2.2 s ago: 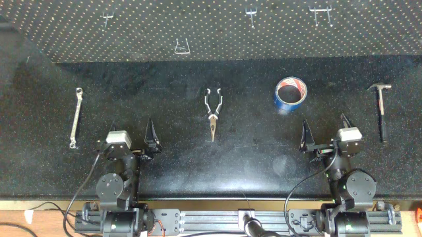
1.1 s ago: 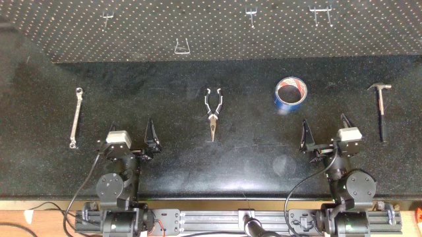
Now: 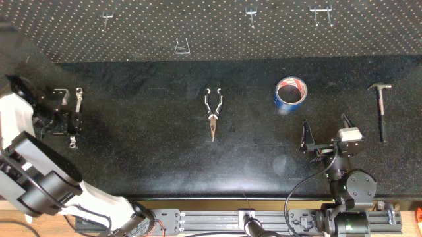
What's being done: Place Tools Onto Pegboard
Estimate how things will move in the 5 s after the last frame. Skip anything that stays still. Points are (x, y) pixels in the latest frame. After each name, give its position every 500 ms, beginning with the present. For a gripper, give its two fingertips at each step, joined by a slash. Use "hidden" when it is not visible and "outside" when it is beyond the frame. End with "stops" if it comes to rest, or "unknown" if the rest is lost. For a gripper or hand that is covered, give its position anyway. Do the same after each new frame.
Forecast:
silver wrench: (76, 118) (76, 118) (88, 91) (99, 70) (106, 62) (114, 49) (120, 37) stops
left gripper: (59, 121)/(83, 121) (73, 118)/(78, 118) (86, 97)/(92, 97) (98, 79)/(104, 78) (104, 69)/(110, 68) (100, 71)/(120, 69) (134, 89)/(168, 88) (184, 100)/(216, 99) (200, 101)/(229, 100) stops

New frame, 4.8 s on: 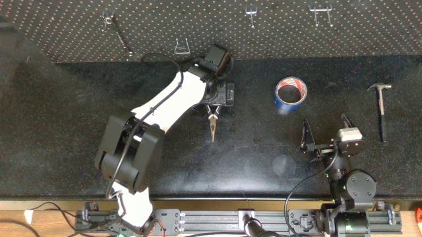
needle-nose pliers: (213, 112) (213, 112) (213, 113) (213, 113) (213, 113) hidden hidden hidden hidden hidden (177, 40)
left gripper: (200, 101)/(229, 100) (200, 101)/(229, 101) (204, 101)/(220, 100) (204, 101)/(219, 100) (204, 101)/(219, 100) (191, 79)/(210, 78) (178, 57)/(201, 56) (164, 36)/(193, 34) (143, 68)/(174, 63) (123, 101)/(155, 92) (112, 121)/(146, 112)

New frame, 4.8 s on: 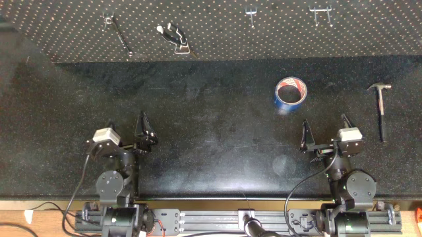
blue tape roll: (290, 93) (290, 93) (290, 93) (281, 77) (267, 49) (255, 29) (251, 24) stops
small claw hammer: (381, 109) (381, 109) (381, 109) (381, 109) (381, 109) (381, 109) (381, 109) (381, 109) (381, 109) (381, 109) (403, 57)
left gripper: (110, 120)/(143, 110) (115, 121)/(150, 115) (117, 121)/(154, 118) stops
right gripper: (305, 119)/(343, 113) (305, 119)/(343, 113) (284, 104)/(316, 101) (260, 79)/(282, 78) (247, 56)/(258, 55) (234, 39)/(246, 37) (245, 65)/(268, 59) (324, 102)/(349, 99) (372, 115)/(390, 114) (378, 117)/(385, 116) (398, 72)/(405, 72)

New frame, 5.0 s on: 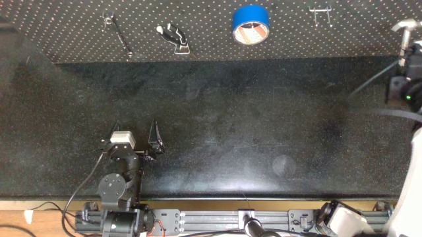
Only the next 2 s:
small claw hammer: (403, 57) (352, 46) (321, 37) (320, 32) (319, 27)
right gripper: (398, 72)/(405, 72) (349, 62)/(356, 61) (316, 67)/(327, 64) (304, 96)/(328, 88) (293, 124)/(329, 113)

